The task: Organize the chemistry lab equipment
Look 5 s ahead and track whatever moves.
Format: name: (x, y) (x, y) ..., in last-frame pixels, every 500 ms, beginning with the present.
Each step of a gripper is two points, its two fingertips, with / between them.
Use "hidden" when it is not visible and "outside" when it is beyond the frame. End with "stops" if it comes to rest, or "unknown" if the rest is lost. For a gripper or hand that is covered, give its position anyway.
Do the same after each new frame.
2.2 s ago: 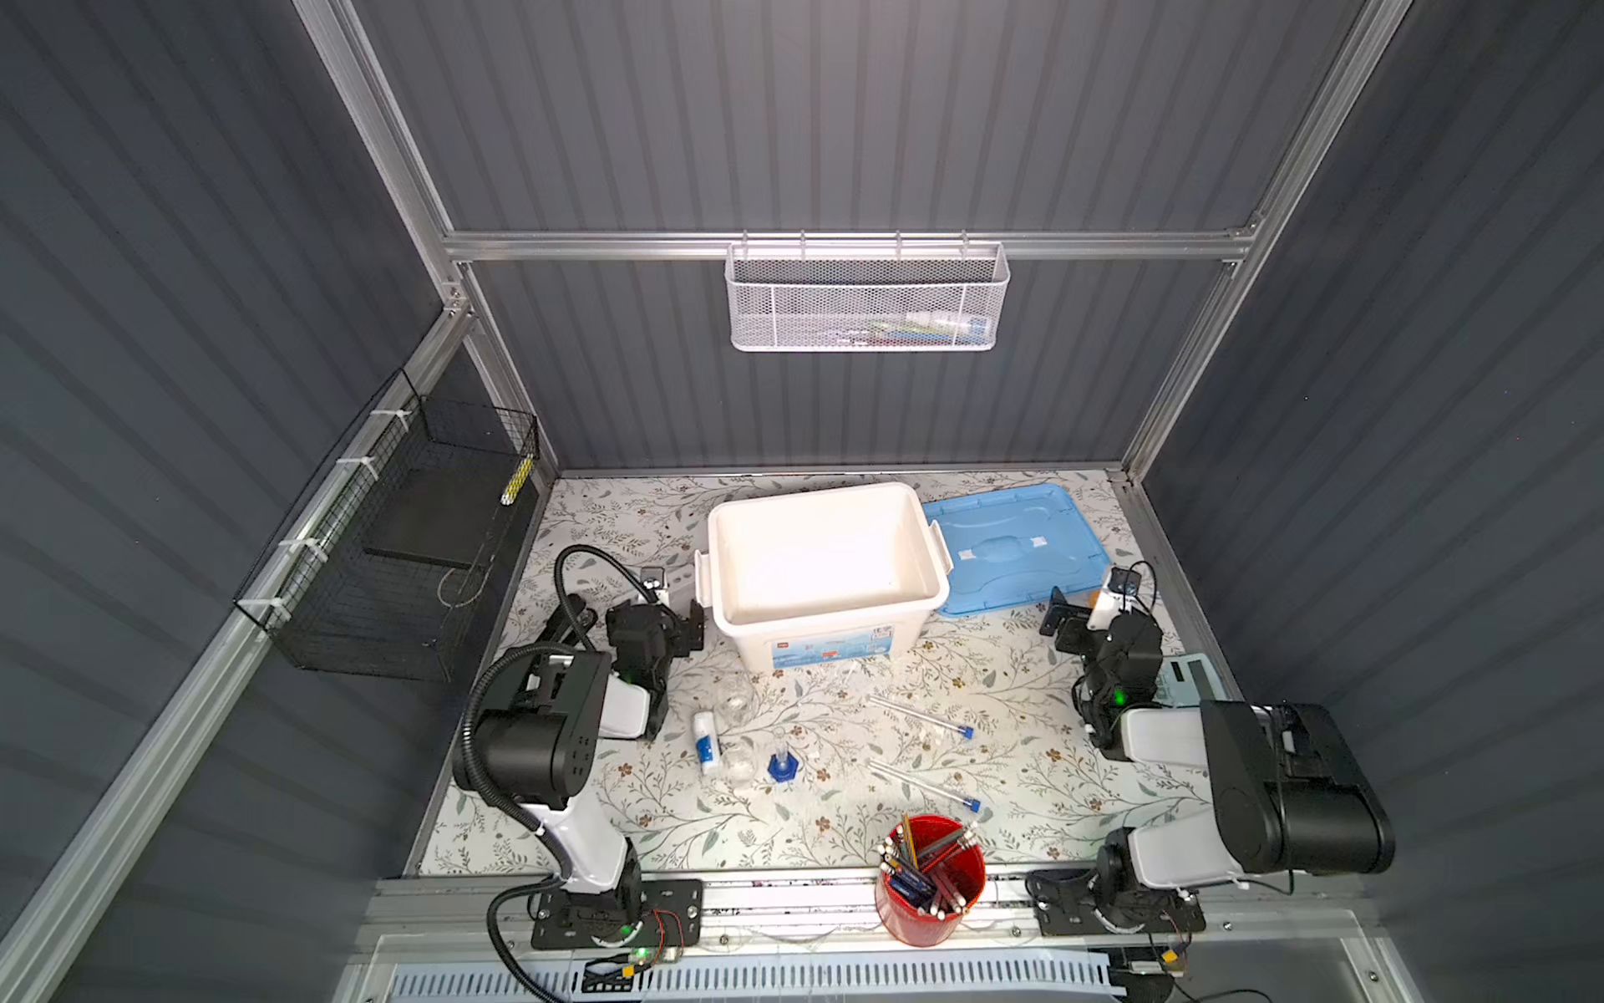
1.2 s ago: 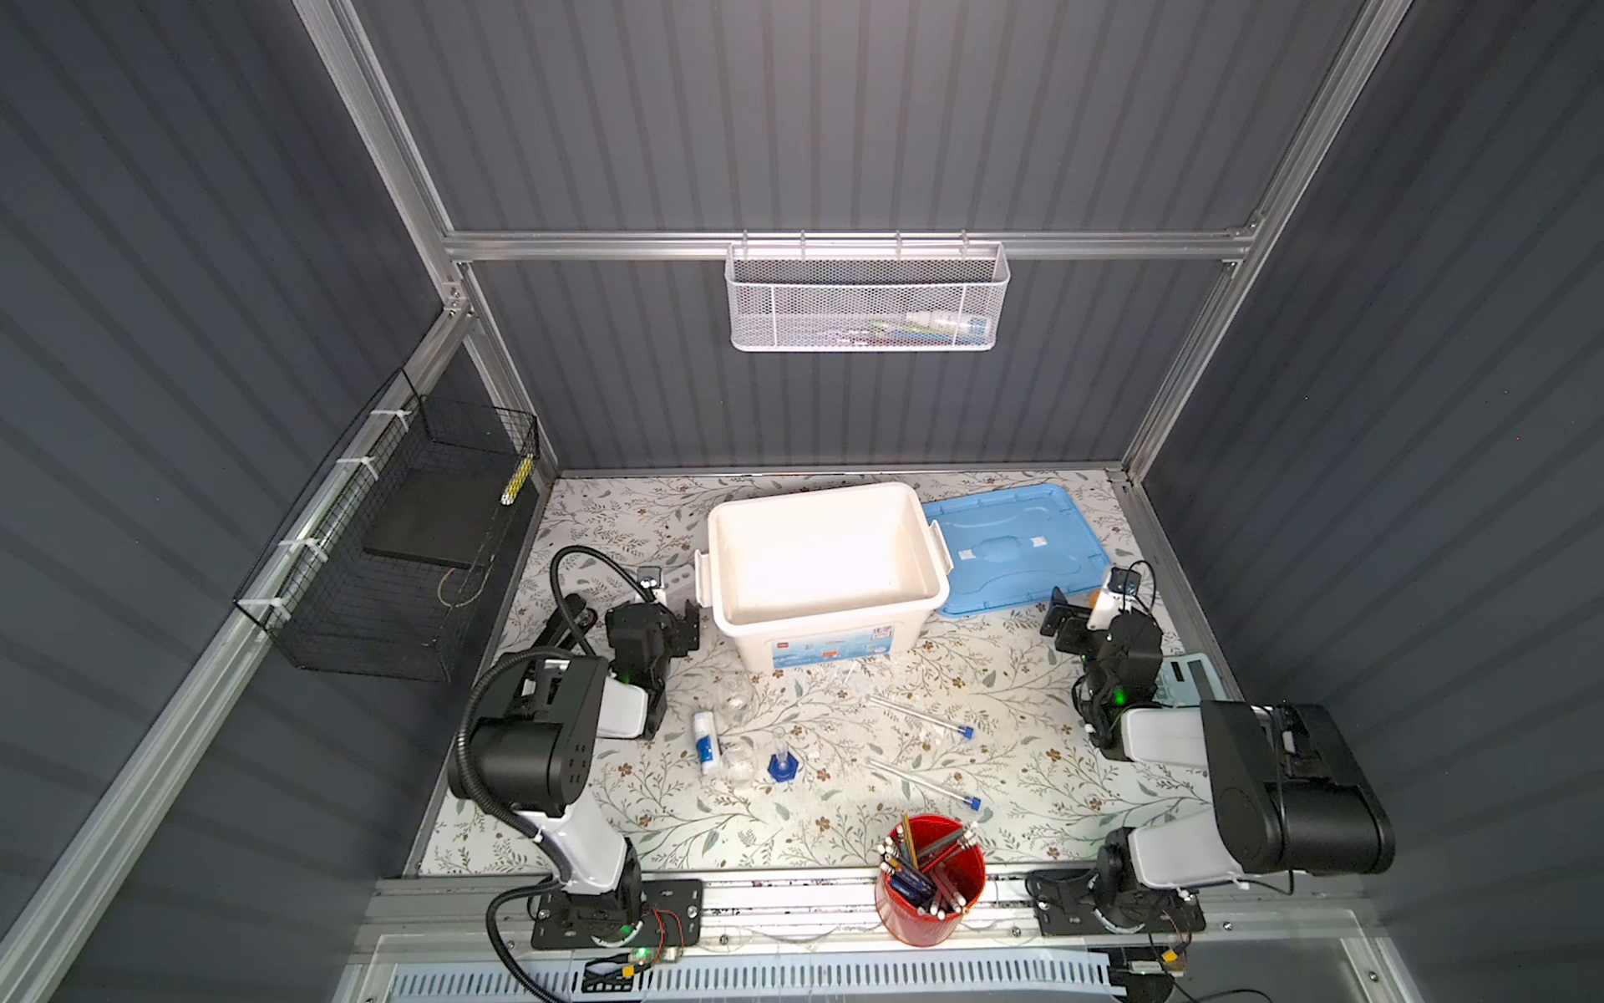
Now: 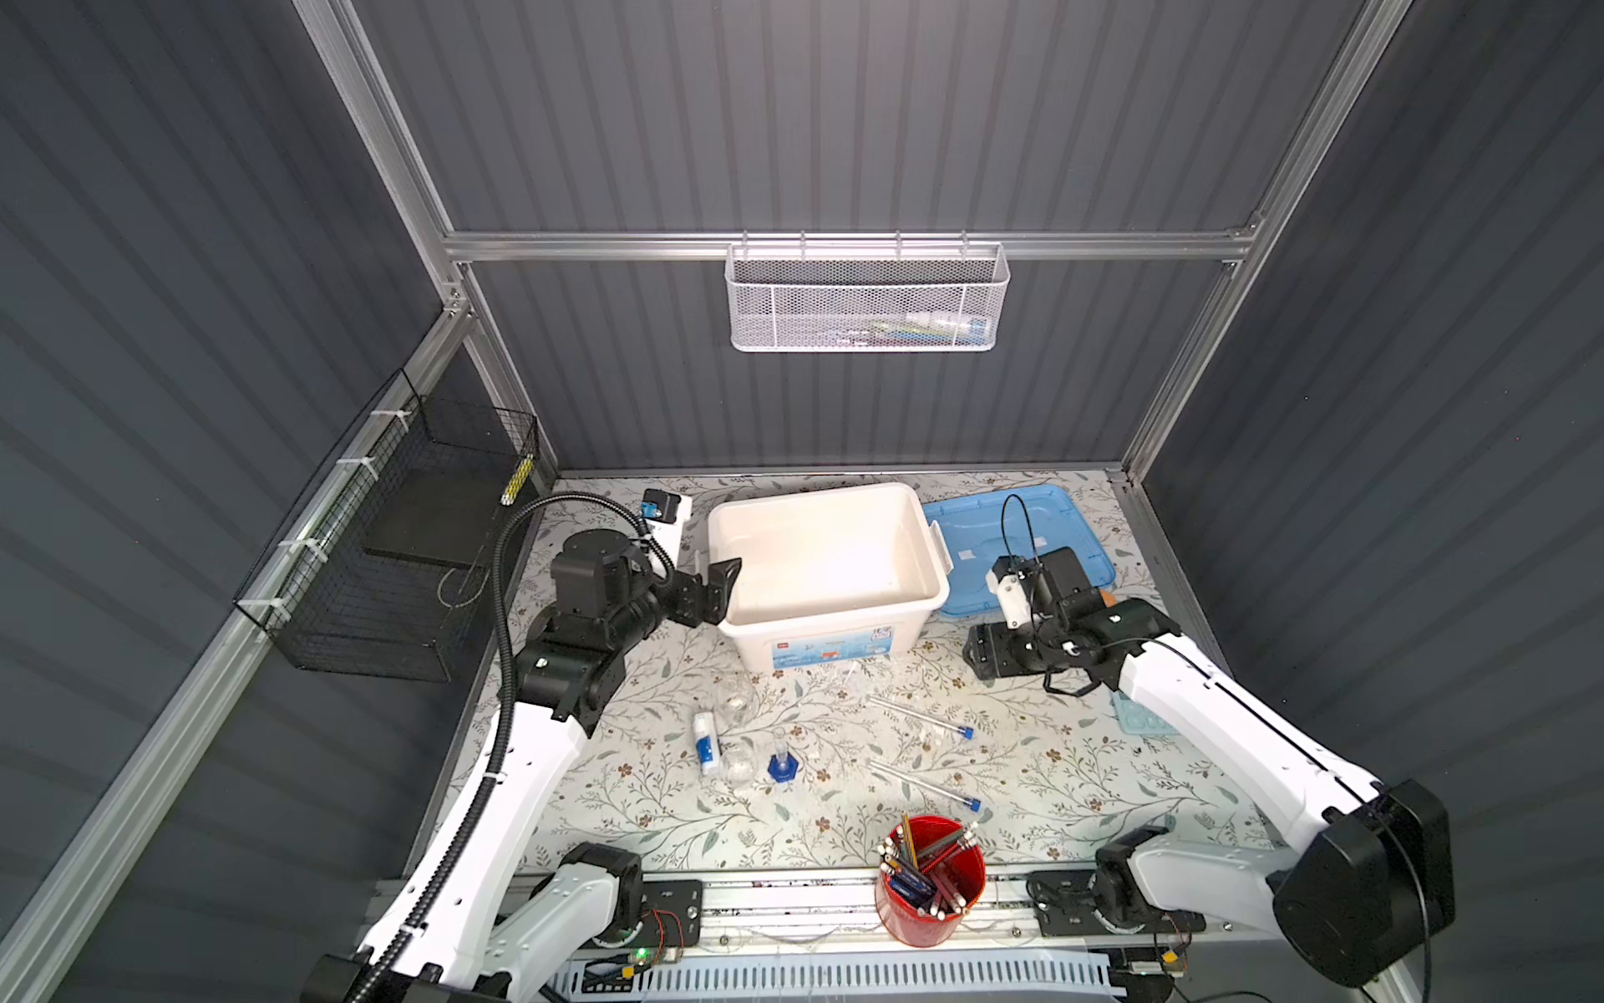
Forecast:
clear test tube with blue cap: (927, 720) (927, 720) (927, 720) (927, 720) (927, 720) (925, 720) (925, 720) (928, 719) (934, 707) (938, 681) (942, 655)
robot's left gripper: (682, 545)/(741, 564) (722, 527)/(770, 558) (725, 528)/(772, 560) (725, 529)/(772, 562) (726, 529)/(773, 562) (726, 529)/(773, 562) (727, 533)/(773, 566) (728, 534)/(774, 566) (736, 537)/(779, 570) (795, 568)/(834, 623) (831, 563)/(852, 626)
robot's right gripper: (966, 657)/(1010, 652) (961, 724)/(997, 722) (951, 730)/(981, 727) (945, 728)/(970, 725) (946, 733)/(964, 731) (948, 735)/(959, 733) (946, 732)/(961, 730) (948, 731)/(959, 730) (962, 711)/(970, 710) (982, 690)/(991, 689) (953, 672)/(961, 670)

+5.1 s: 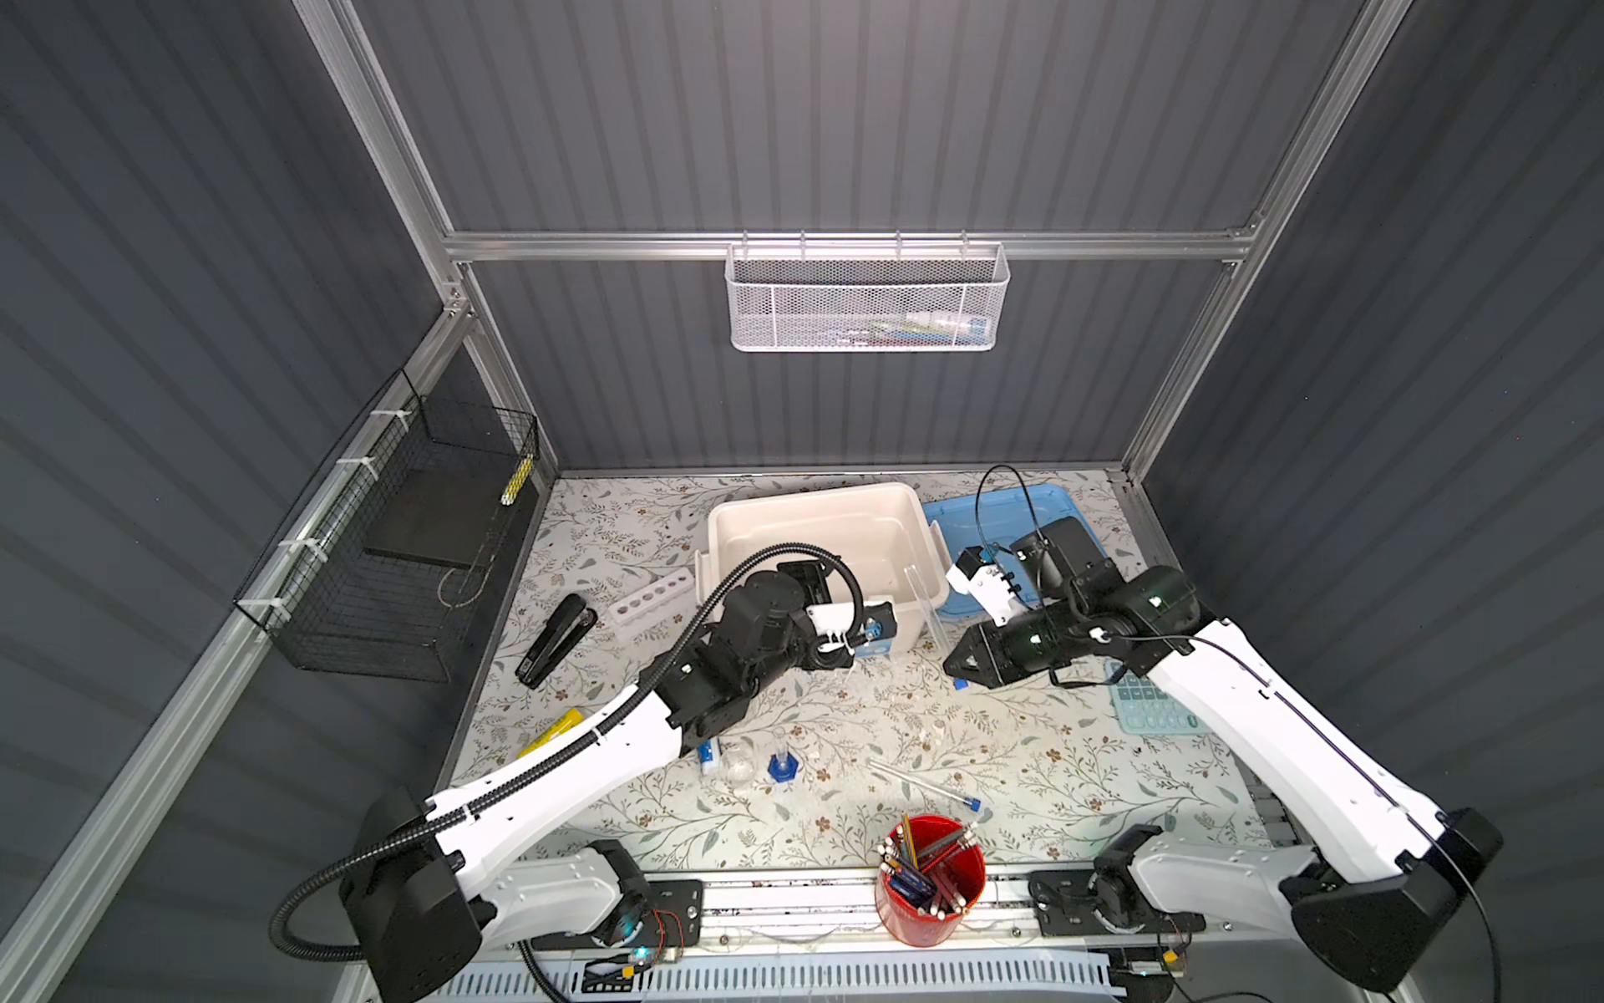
clear test tube with blue cap: (942, 649) (935, 658) (928, 666) (922, 673) (919, 679) (917, 682) (916, 684) (915, 685) (916, 683) (916, 675) (901, 637)
robot's left gripper: (840, 559)/(856, 622) (879, 578)/(871, 627) (890, 588)/(876, 629) (889, 606)/(879, 647) (889, 615)/(879, 652) (886, 622)/(878, 652) (885, 626)/(878, 651) (880, 639)/(876, 652) (878, 644)/(875, 653) (875, 642)/(874, 651) (868, 625)/(870, 635)
robot's right gripper: (947, 669)/(953, 667) (935, 678)/(941, 676) (935, 689)/(941, 687) (936, 698)/(941, 696) (933, 706)/(938, 702) (932, 709)/(937, 704) (929, 712)/(935, 707) (928, 710)/(933, 705) (932, 702)/(939, 694) (936, 688)/(950, 676) (984, 638)/(1012, 621)

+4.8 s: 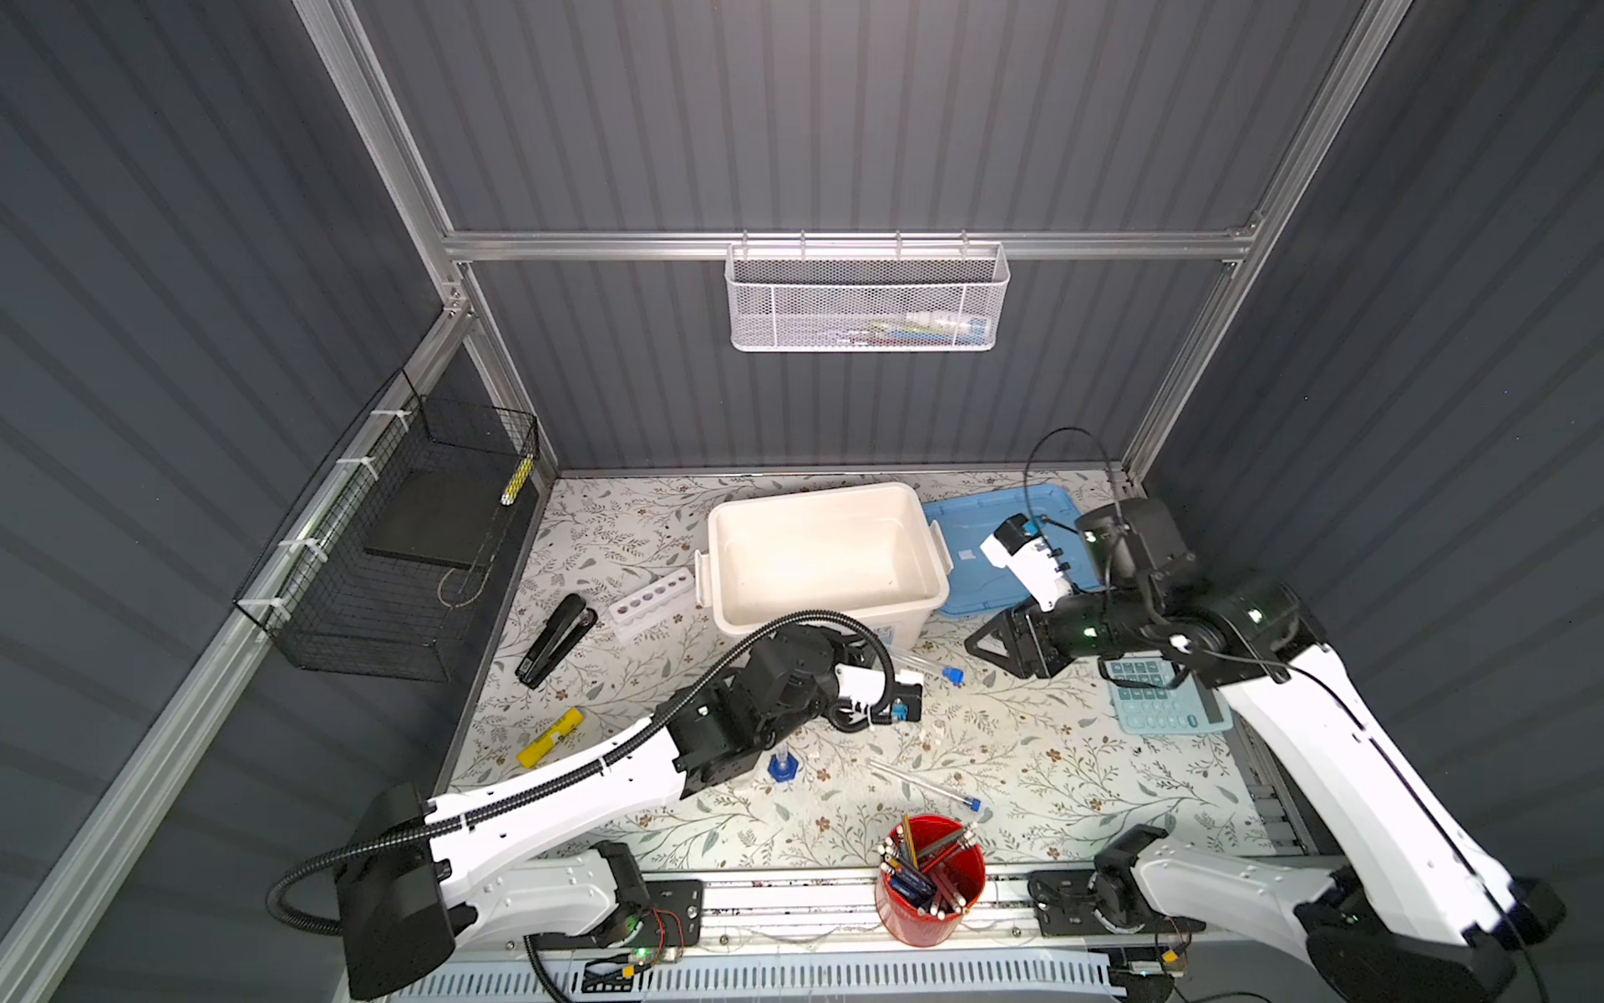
clear test tube with blue cap: (912, 662) (883, 590) (898, 571) (903, 564) (906, 561) (907, 560) (906, 557) (905, 555) (898, 563) (878, 575) (864, 577)
robot's left gripper: (872, 635)/(872, 645) (860, 596)/(866, 606) (886, 596)/(891, 605) (892, 594)/(896, 603) (897, 596)/(899, 605) (897, 595)/(899, 604) (896, 589)/(899, 599) (878, 566)/(893, 614) (833, 515)/(849, 558) (859, 505)/(865, 541) (860, 506)/(864, 539)
robot's right gripper: (968, 645)/(991, 632) (976, 615)/(1002, 602) (927, 591)/(940, 575) (905, 604)/(912, 585) (892, 594)/(898, 579) (889, 587)/(893, 577) (887, 578)/(890, 570) (886, 578)/(889, 571) (885, 587)/(888, 581) (864, 600)/(868, 593) (851, 606)/(854, 599)

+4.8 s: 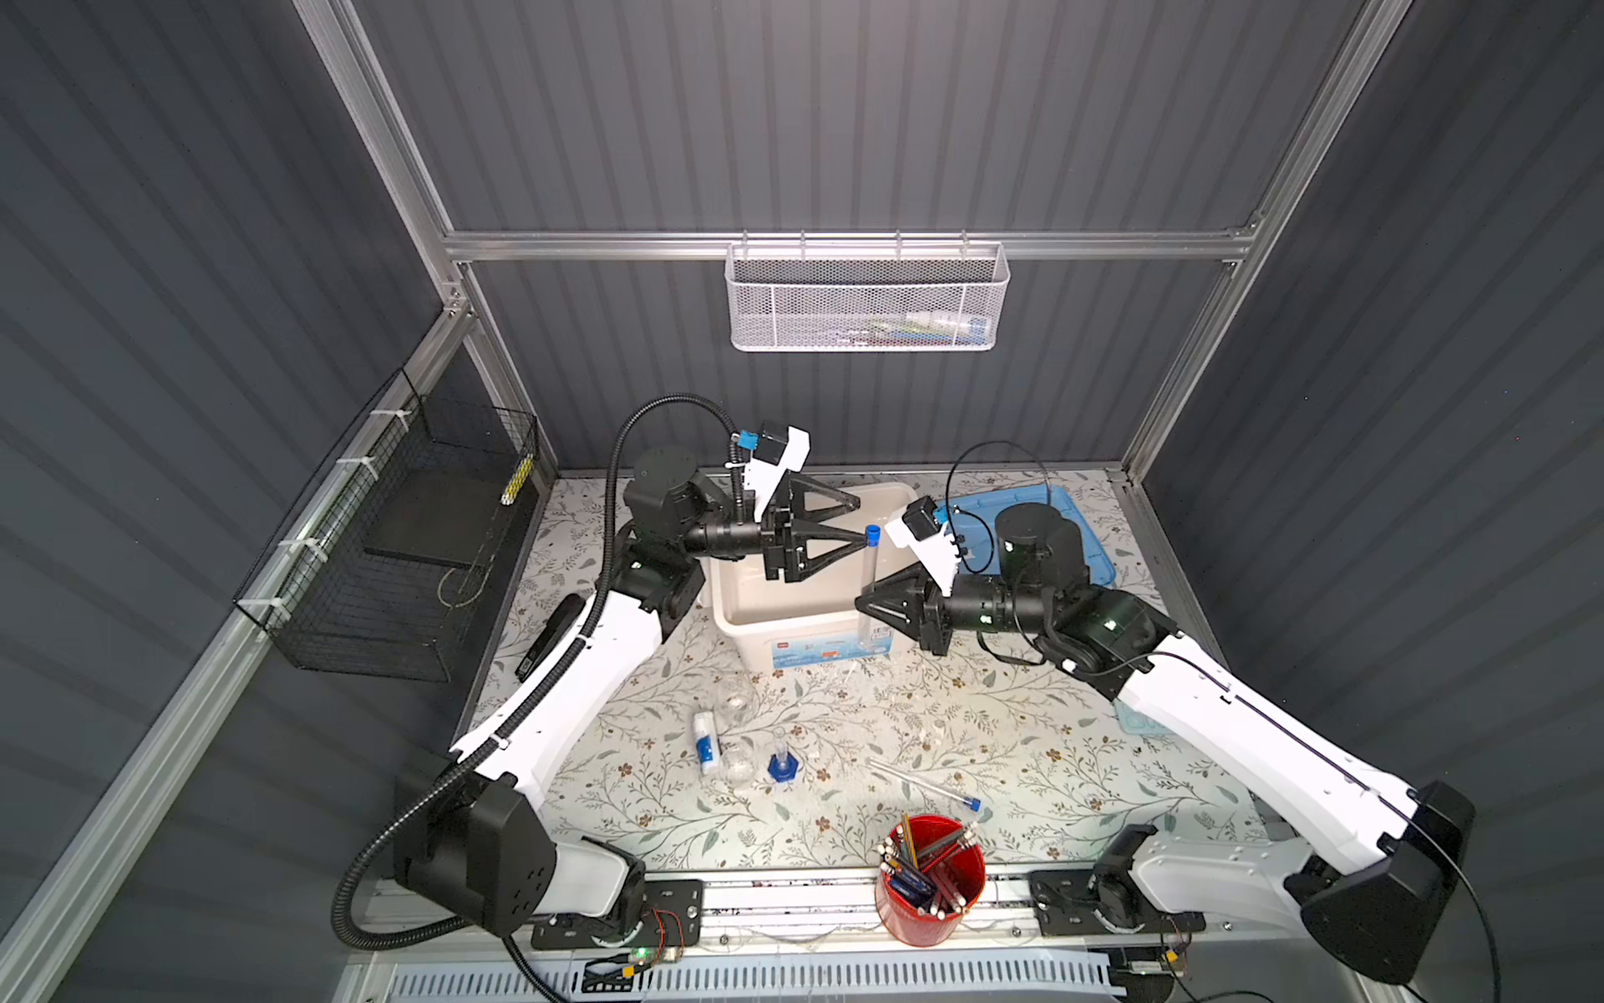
clear test tube with blue cap: (867, 579) (860, 574) (855, 574) (855, 574) (855, 572) (845, 568) (766, 537) (704, 553) (644, 574) stops
robot's left gripper: (859, 503)/(865, 539) (861, 511)/(864, 538) (863, 520)/(864, 537) (863, 527)/(864, 534) (863, 526)/(864, 534) (855, 522)/(858, 530) (766, 479)/(775, 486) (649, 494)/(661, 495) (599, 518)/(611, 516) (583, 543)/(593, 540) (593, 543)/(603, 541)
robot's right gripper: (857, 603)/(861, 596) (847, 601)/(850, 594) (842, 600)/(845, 593) (843, 597)/(847, 591) (844, 598)/(850, 588) (847, 600)/(862, 575) (869, 601)/(887, 575) (865, 601)/(881, 576) (851, 607)/(866, 584) stops

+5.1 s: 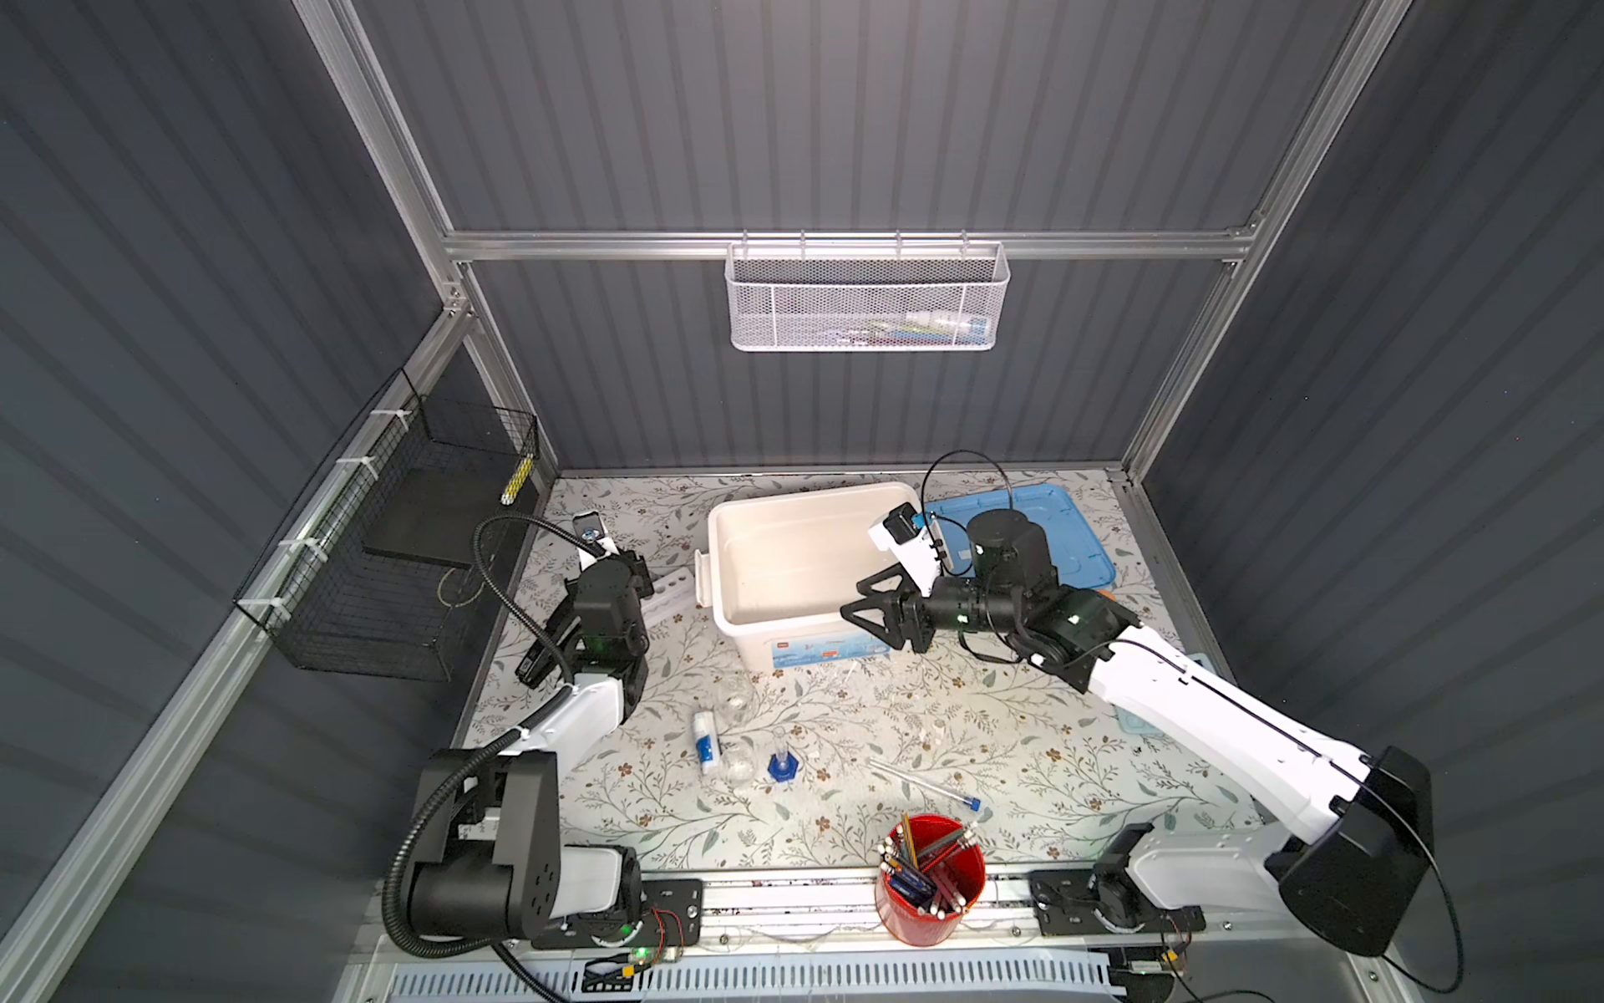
robot's left gripper: (594, 545)/(604, 542) (593, 540)/(603, 537) (595, 541)/(604, 538) (594, 547)/(604, 545) (599, 558)/(608, 555) (601, 562)/(610, 559) (581, 567)/(631, 553) stops

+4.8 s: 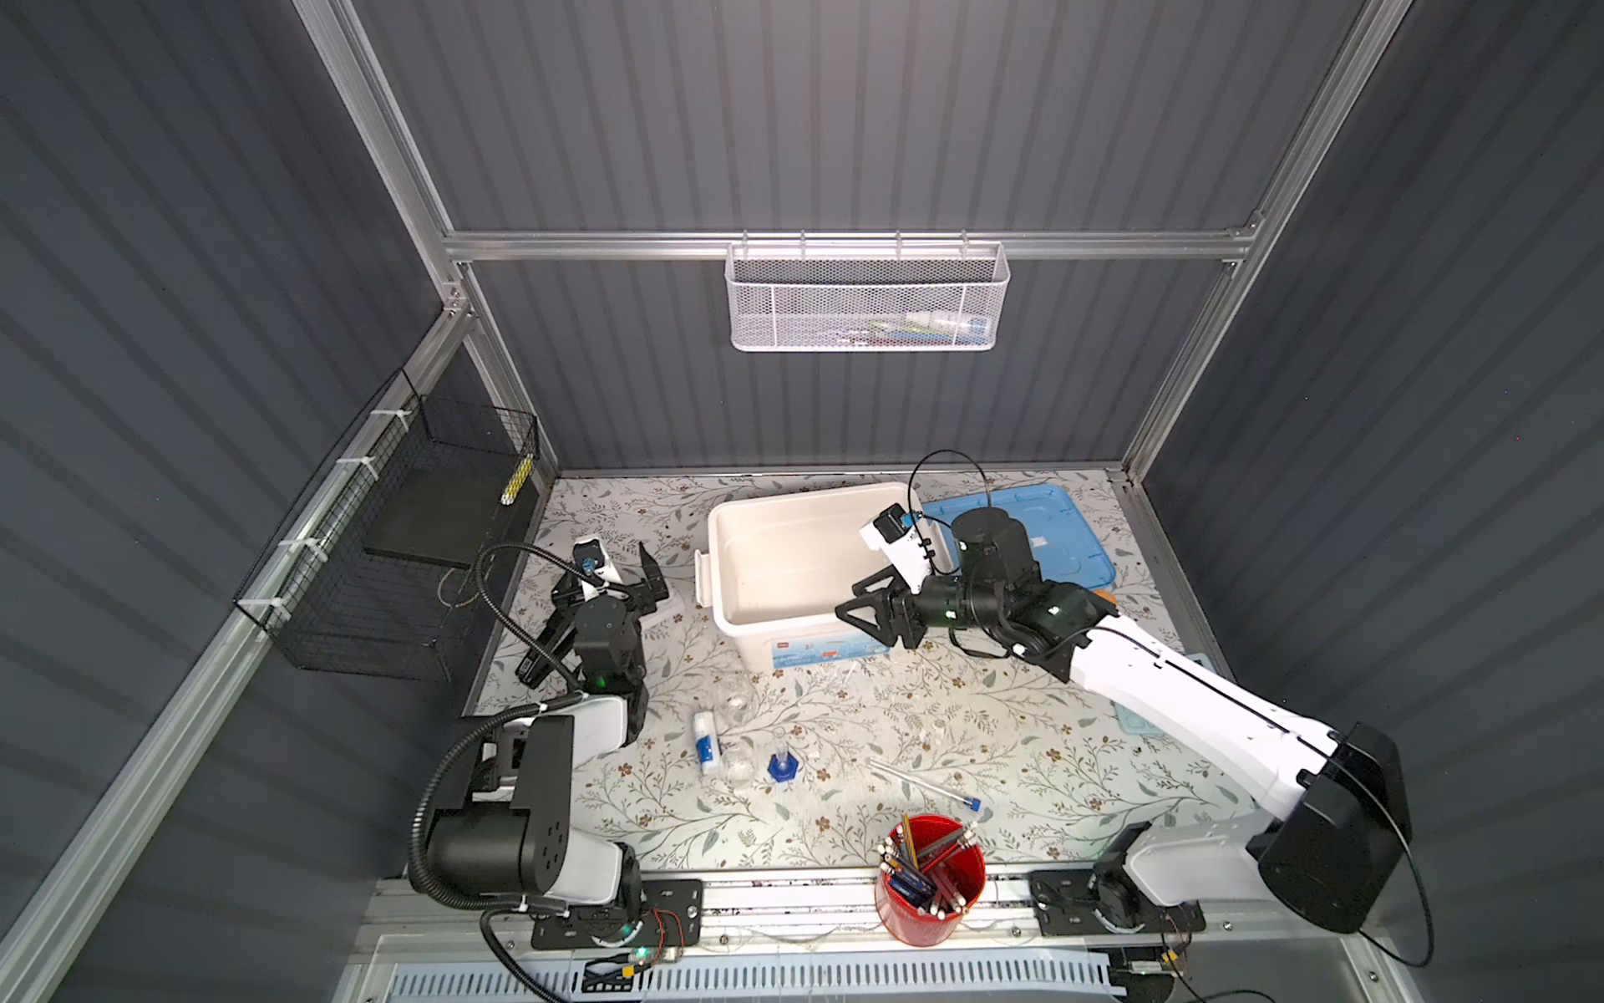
robot's left gripper: (574, 565)/(638, 546) (577, 574)/(639, 555) (594, 575)/(641, 561) (602, 570)/(661, 557) (598, 576)/(654, 561) (577, 579)/(637, 561) (522, 524)/(595, 502) (627, 472)/(693, 483) (676, 458)/(740, 486) (683, 478)/(745, 505) (682, 480)/(744, 508)
robot's right gripper: (838, 612)/(853, 592) (841, 613)/(857, 593) (841, 613)/(857, 593) (841, 613)/(857, 593) (841, 613)/(857, 593) (841, 613)/(857, 593) (866, 613)/(886, 593) (923, 638)/(951, 627) (950, 727)/(980, 724) (971, 786)/(1002, 788) (964, 797)/(995, 797)

